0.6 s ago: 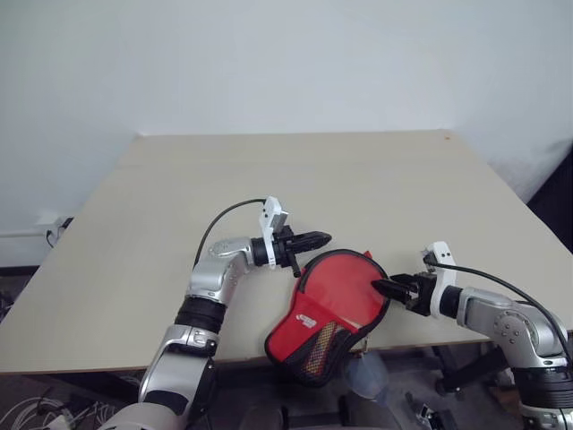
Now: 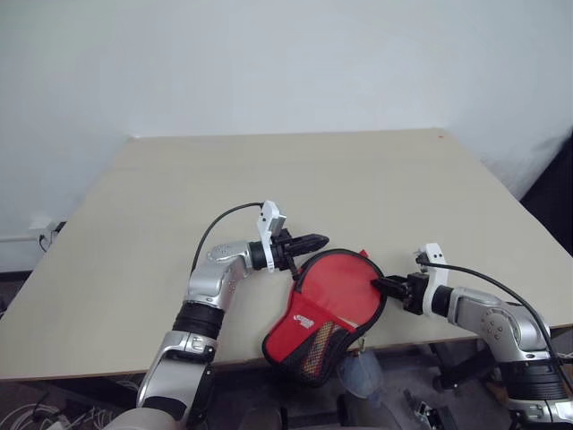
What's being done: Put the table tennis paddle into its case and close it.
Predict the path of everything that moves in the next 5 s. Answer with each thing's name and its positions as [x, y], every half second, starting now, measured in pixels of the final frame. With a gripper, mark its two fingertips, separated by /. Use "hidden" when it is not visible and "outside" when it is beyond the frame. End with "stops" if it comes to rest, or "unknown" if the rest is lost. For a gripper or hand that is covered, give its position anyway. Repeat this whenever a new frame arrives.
red and black paddle case: [325, 314] [336, 292] [350, 262] [355, 256] stops
white and blue plush toy: [361, 374] [376, 349] [386, 308] [385, 306] stops
left gripper: [329, 239]/[326, 237] [329, 239]/[326, 237] [331, 239]/[329, 237] [335, 242]/[332, 239] [336, 242]/[333, 240] [338, 244]/[334, 241] [339, 243]/[336, 240] [355, 262]/[351, 258] [374, 305]/[374, 275] [379, 319]/[382, 287] [374, 319]/[381, 290]
right gripper: [371, 282]/[373, 285] [384, 259]/[386, 262] [402, 234]/[403, 237] [403, 236]/[404, 239] [395, 227]/[403, 228] [390, 222]/[408, 228] [372, 233]/[392, 224] stops

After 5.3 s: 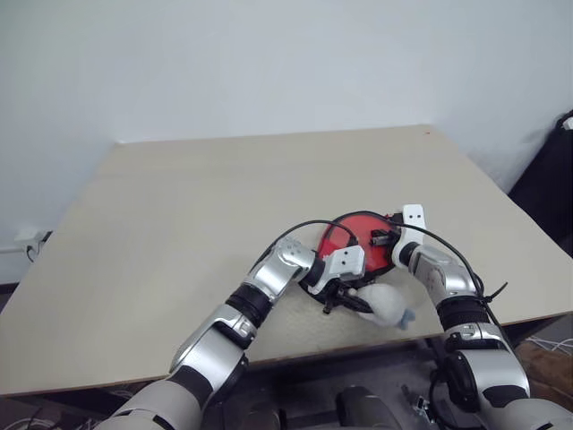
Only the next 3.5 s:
white and blue plush toy: [382, 305] [369, 314] [348, 324] [327, 323] [312, 313] [306, 308] stops
left gripper: [373, 313]/[376, 301] [359, 319]/[362, 309] [339, 328]/[342, 319] [319, 328]/[323, 319] [305, 318]/[308, 309] [298, 318]/[302, 298] [303, 304]/[307, 280] [281, 240]/[267, 224]
right gripper: [374, 233]/[392, 222] [373, 233]/[391, 222] [372, 233]/[390, 222] [371, 233]/[389, 223] [368, 234]/[386, 223] [366, 234]/[384, 223] [366, 234]/[384, 223] [366, 216]/[388, 211]

